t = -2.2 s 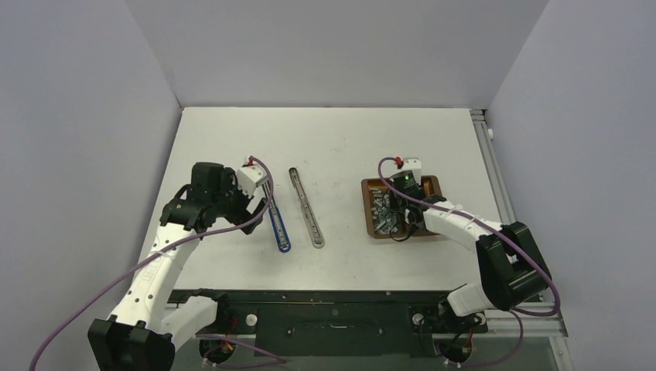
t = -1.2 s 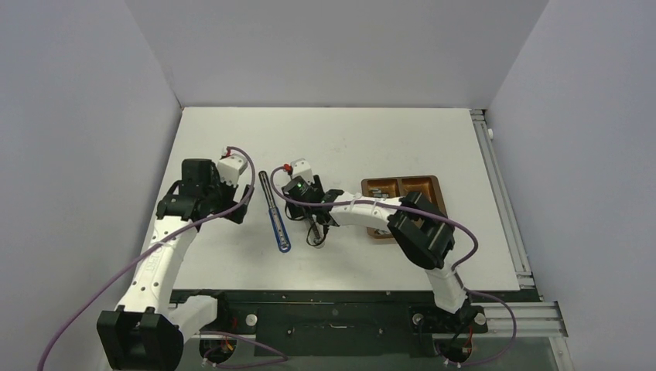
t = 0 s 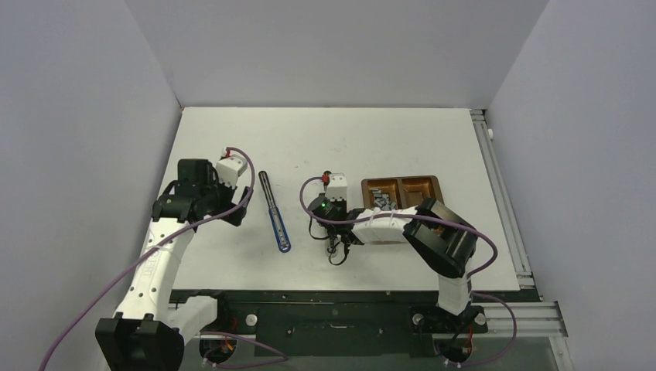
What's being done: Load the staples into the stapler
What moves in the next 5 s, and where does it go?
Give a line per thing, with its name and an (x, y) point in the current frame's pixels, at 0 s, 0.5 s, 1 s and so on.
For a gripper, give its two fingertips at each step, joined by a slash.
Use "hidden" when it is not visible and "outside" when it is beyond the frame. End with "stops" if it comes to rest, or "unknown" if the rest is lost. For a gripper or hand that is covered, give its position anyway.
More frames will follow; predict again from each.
blue stapler: (275, 213) (275, 213) (275, 213) (275, 214) (276, 213) (299, 217) stops
robot's left gripper: (220, 201)/(246, 214) (221, 199)/(247, 212) (216, 194)/(243, 205) (209, 189)/(238, 196) (206, 189)/(236, 195) (206, 190)/(236, 195) (207, 193)/(237, 200) (208, 190)/(237, 198) (203, 186)/(233, 195) (198, 183)/(230, 191) (213, 172)/(241, 181)
robot's right gripper: (330, 222)/(335, 221) (333, 219)/(342, 216) (271, 208)/(286, 201) (270, 217)/(282, 211) (276, 220)/(282, 217) (300, 225)/(305, 223) (301, 228)/(312, 226) (305, 195)/(328, 192) (316, 190)/(341, 188) (355, 184)/(371, 188) (368, 190)/(379, 194)

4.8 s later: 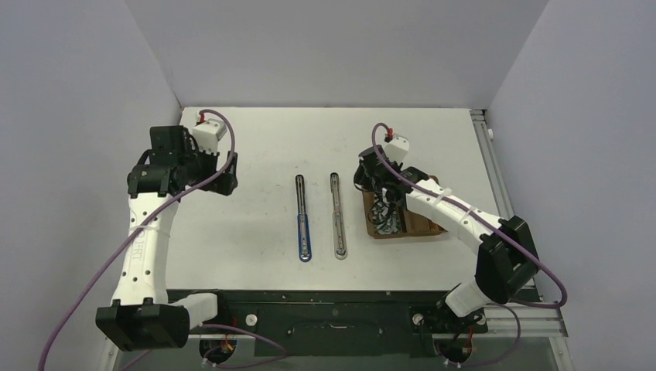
robot's left gripper: (209, 175)/(238, 183) (221, 174)/(247, 183) (225, 175)/(251, 184) stops
robot's right gripper: (362, 189)/(374, 192) (378, 207)/(388, 210) (385, 221)/(394, 224) (383, 220)/(391, 223) (386, 220)/(390, 221) (391, 219)/(394, 219) (402, 212)/(404, 213) (373, 223)/(375, 223) (365, 242)/(367, 242) (362, 247)/(369, 246) (354, 228)/(364, 226)

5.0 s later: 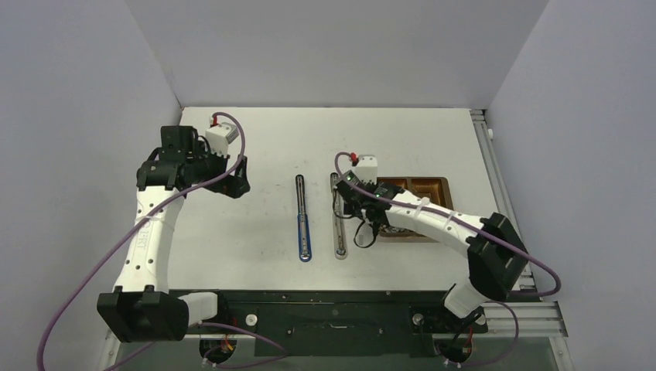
robot's right gripper: (356, 216)/(366, 216) (387, 197)/(395, 199) (389, 213)/(396, 214) (390, 214)/(394, 215) (393, 216)/(394, 216) (392, 214)/(393, 214) (357, 207)/(359, 207) (359, 223)/(360, 223) (360, 227)/(362, 227) (356, 222)/(363, 221) (390, 194)/(394, 194)

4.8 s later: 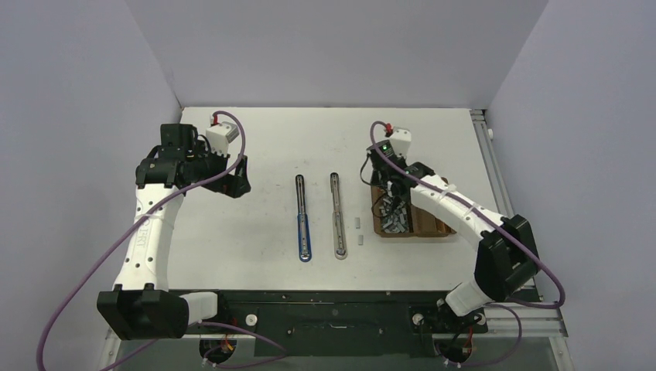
robot's right gripper: (378, 187)/(383, 188) (389, 205)/(394, 205) (382, 208)/(392, 209) (382, 210)/(391, 211) (385, 210)/(389, 210) (389, 203)/(390, 203) (386, 207)/(394, 208) (388, 211)/(391, 211) (389, 209)/(390, 209) (389, 204)/(392, 204) (385, 211)/(396, 212)

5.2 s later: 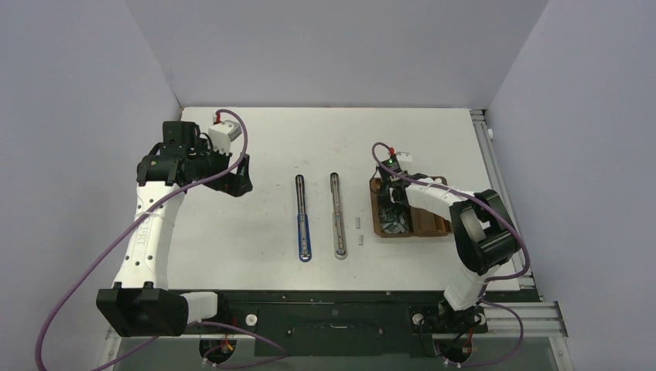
brown tray of staples: (412, 207) (411, 208) (410, 209) (410, 209) (410, 209) (415, 211) (428, 213) stops
robot's right gripper: (386, 211)/(393, 212) (390, 212)/(391, 212) (392, 206)/(393, 206) (393, 207)/(393, 207) (362, 196)/(363, 196) (360, 208)/(361, 209) (381, 213)/(382, 213) (378, 214)/(379, 214) (377, 217)/(379, 217) (370, 216)/(375, 214) (367, 218)/(372, 216)

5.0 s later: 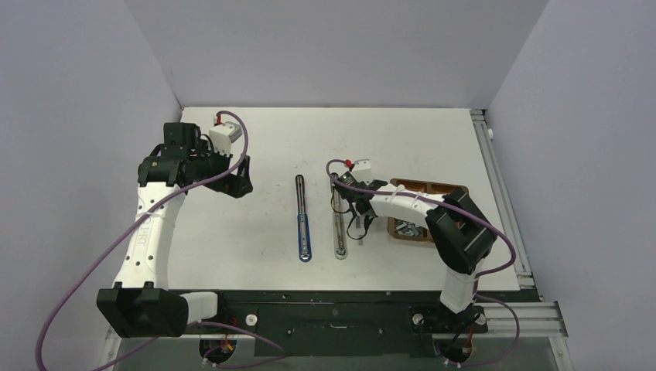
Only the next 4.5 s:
small staple strip: hidden hidden hidden hidden hidden (305, 179) (290, 186) (287, 186) stops
robot's left gripper: (228, 178)/(253, 189) (228, 178)/(253, 189) (228, 178)/(253, 189) (231, 174)/(255, 185) (252, 161)/(269, 193) (281, 169)/(284, 194) (285, 170)/(288, 182) (286, 172)/(287, 180) stops
robot's right gripper: (367, 218)/(373, 217) (368, 221)/(376, 220) (369, 221)/(373, 220) (368, 220)/(370, 220) (334, 194)/(335, 194) (306, 186)/(307, 187) (293, 192)/(294, 193) (290, 194)/(291, 194) stops

